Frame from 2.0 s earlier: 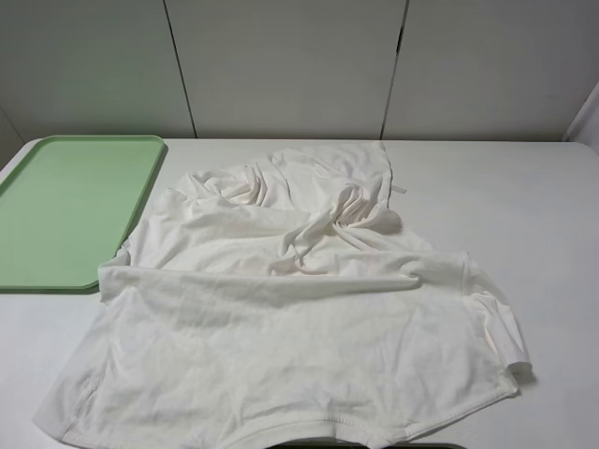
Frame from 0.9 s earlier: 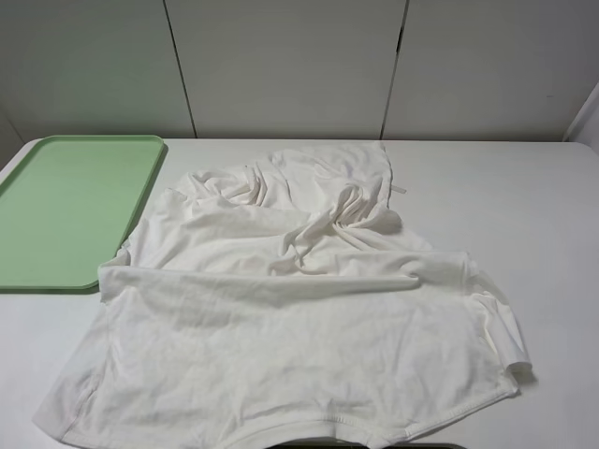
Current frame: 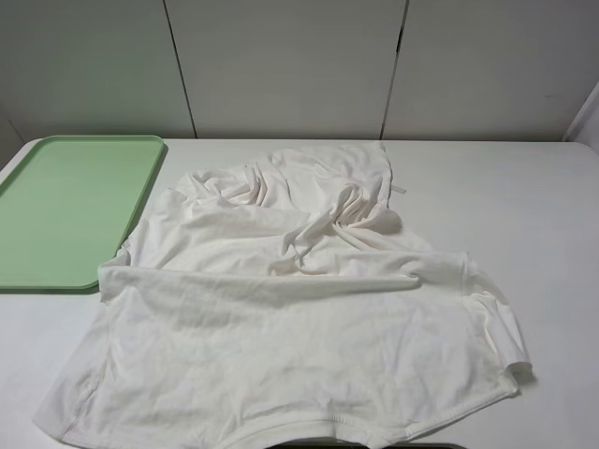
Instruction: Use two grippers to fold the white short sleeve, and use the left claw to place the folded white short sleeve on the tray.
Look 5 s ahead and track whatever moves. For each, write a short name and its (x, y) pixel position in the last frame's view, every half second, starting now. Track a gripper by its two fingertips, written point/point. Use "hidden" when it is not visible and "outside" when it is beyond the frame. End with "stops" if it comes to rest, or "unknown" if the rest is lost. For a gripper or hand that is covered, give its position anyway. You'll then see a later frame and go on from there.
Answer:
left gripper: outside outside outside (82, 278)/(91, 266) (102, 287)/(107, 274) (131, 298)/(129, 284) (139, 291)/(131, 277) (139, 292)/(131, 277) (139, 294)/(131, 278) (127, 297)/(123, 268) (135, 302)/(124, 280)
right gripper: outside (575, 292)/(575, 270) (521, 287)/(532, 242) (466, 282)/(488, 213) (444, 290)/(465, 230) (442, 304)/(453, 266) (443, 300)/(449, 262) (449, 309)/(452, 268) (463, 306)/(462, 289) (463, 306)/(462, 294) (460, 308)/(459, 295)

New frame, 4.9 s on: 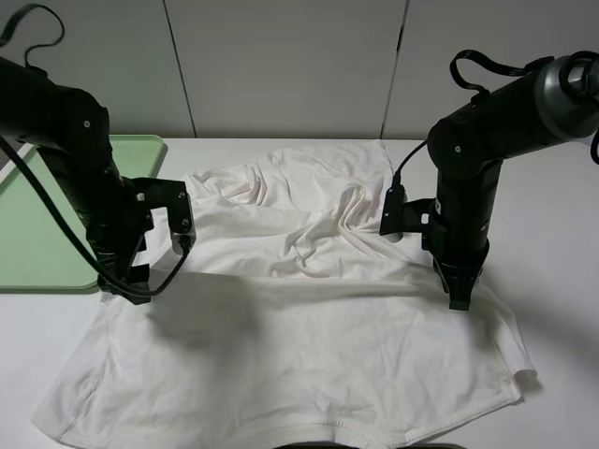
white short-sleeve shirt: (285, 314) (284, 316) (289, 288) (303, 247) (316, 207) (321, 212) (273, 202) (271, 217) (271, 232) (271, 247) (271, 264)
left gripper: (139, 300)/(126, 275) (121, 306)/(118, 295) (117, 273)/(113, 265) outside outside outside (114, 121)/(98, 121) (106, 147)/(90, 146) (100, 118)/(76, 197) (94, 90)/(63, 248) (132, 173)/(51, 324)
right gripper: (460, 308)/(459, 295) (460, 306)/(459, 294) (461, 263)/(461, 252) outside outside outside (461, 119)/(463, 111) (476, 153)/(475, 136) (483, 192)/(469, 119) (491, 231)/(463, 101) (525, 288)/(444, 178)

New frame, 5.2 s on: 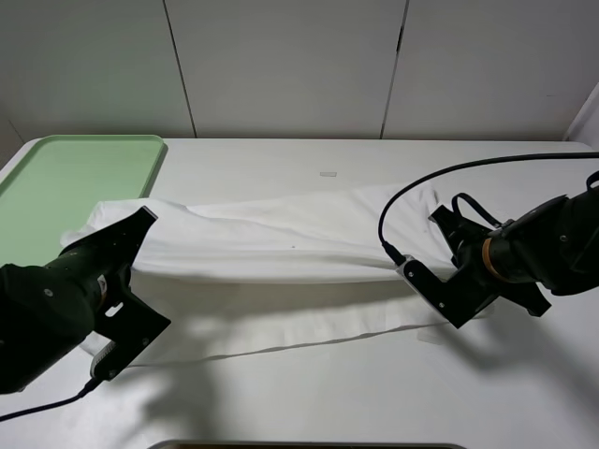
left gripper: (149, 212)/(47, 355) (136, 218)/(32, 378) (95, 141)/(28, 334) (64, 82)/(28, 299) outside outside outside outside outside outside outside
right gripper: (541, 311)/(435, 213) (530, 337)/(433, 223) (550, 314)/(491, 171) (556, 265)/(549, 114) (519, 177)/(592, 69) (490, 156)/(585, 65) outside outside (419, 5)/(487, 0) (411, 30)/(479, 0) (397, 52)/(469, 0)

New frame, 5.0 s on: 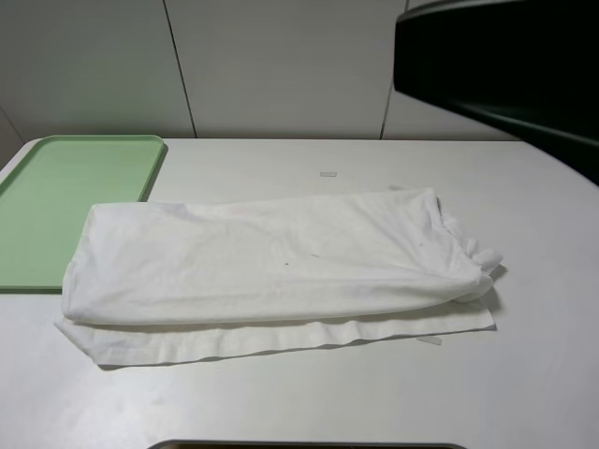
right gripper: (396, 54)/(468, 0) (402, 159)/(472, 56) (440, 349)/(477, 218) (420, 445)/(452, 322) (399, 215)/(493, 183) (428, 181)/(495, 170) (427, 223)/(482, 206) (426, 239)/(477, 227) (425, 251)/(475, 245) (423, 250)/(454, 245) (421, 250)/(434, 245)

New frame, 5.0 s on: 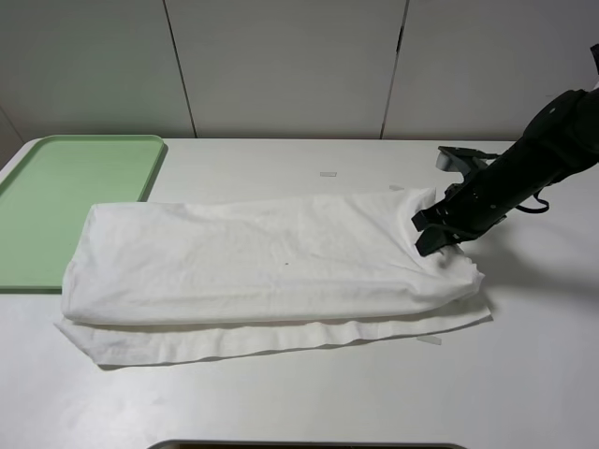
white short-sleeve shirt: (269, 273) (295, 279) (337, 279) (334, 279) (334, 279) (338, 279) (338, 279) (338, 279) (338, 279) (335, 279) (333, 279)
right gripper: (421, 250)/(434, 245) (455, 257)/(466, 250) (492, 233)/(503, 225) (473, 228)/(484, 221) (470, 229)/(499, 221) (481, 235)/(541, 224) (489, 237)/(557, 224) (482, 248)/(553, 245) (472, 260)/(545, 268) (477, 265)/(511, 263) (476, 268)/(490, 261)

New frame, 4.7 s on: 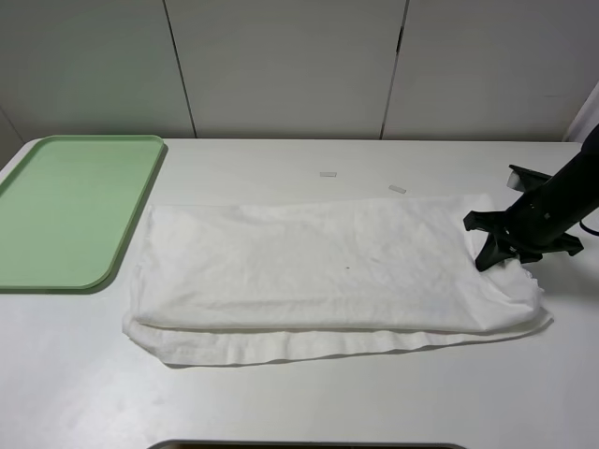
white short-sleeve shirt: (334, 279) (332, 279) (337, 281) (333, 283) (309, 285) (299, 284) stops
right gripper: (480, 267)/(494, 260) (475, 268)/(489, 261) (476, 257)/(489, 249) (459, 250)/(471, 243) (406, 252)/(419, 245) (357, 248)/(387, 242) (321, 244)/(373, 238) (350, 230)/(401, 212) outside outside outside

